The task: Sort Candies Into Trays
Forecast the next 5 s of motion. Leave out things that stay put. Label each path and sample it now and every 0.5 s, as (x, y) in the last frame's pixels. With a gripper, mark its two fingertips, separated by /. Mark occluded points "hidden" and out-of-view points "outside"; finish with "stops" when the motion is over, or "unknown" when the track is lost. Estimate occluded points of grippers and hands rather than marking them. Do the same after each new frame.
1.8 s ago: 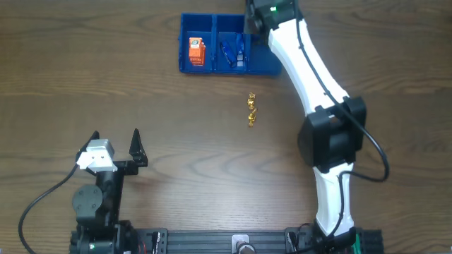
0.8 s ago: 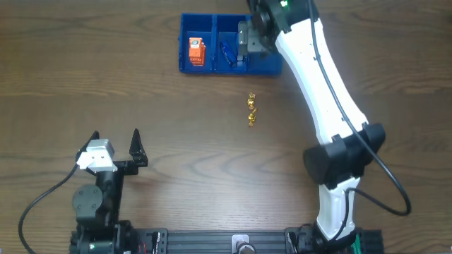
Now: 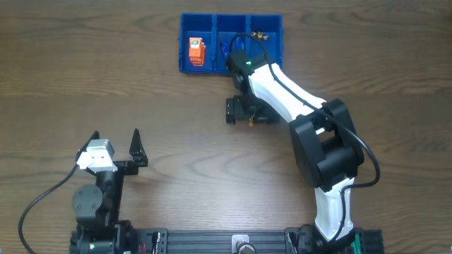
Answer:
gold-wrapped candy: (252, 117) (252, 117) (252, 117) (252, 117) (251, 117) (251, 117) hidden hidden hidden hidden (261, 59)
robot's right gripper: (236, 122)/(267, 122) (235, 119)/(266, 120) (239, 116)/(267, 116) (242, 116)/(264, 117) (243, 116)/(257, 117) (248, 118)/(254, 118) (247, 100)/(252, 100) (266, 31)/(271, 31) (249, 39)/(280, 39) (247, 45)/(284, 44) (234, 103)/(265, 103)

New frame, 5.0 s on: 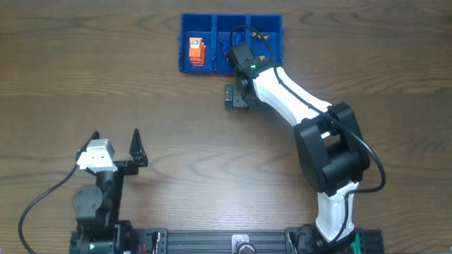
robot's right gripper: (234, 103)/(265, 103) (237, 101)/(267, 103) (239, 102)/(265, 104) (245, 104)/(259, 105) (250, 103)/(252, 103) (271, 15)/(274, 15) (271, 31)/(275, 31) (257, 31)/(282, 31) (262, 16)/(299, 16) (328, 49)/(375, 54) (340, 109)/(384, 117)

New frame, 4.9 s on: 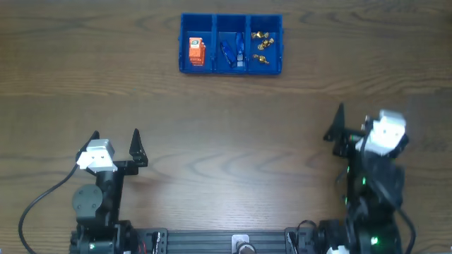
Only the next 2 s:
robot's right gripper: (342, 101)/(387, 110) (333, 120)/(377, 124) (325, 126)/(365, 131) stops

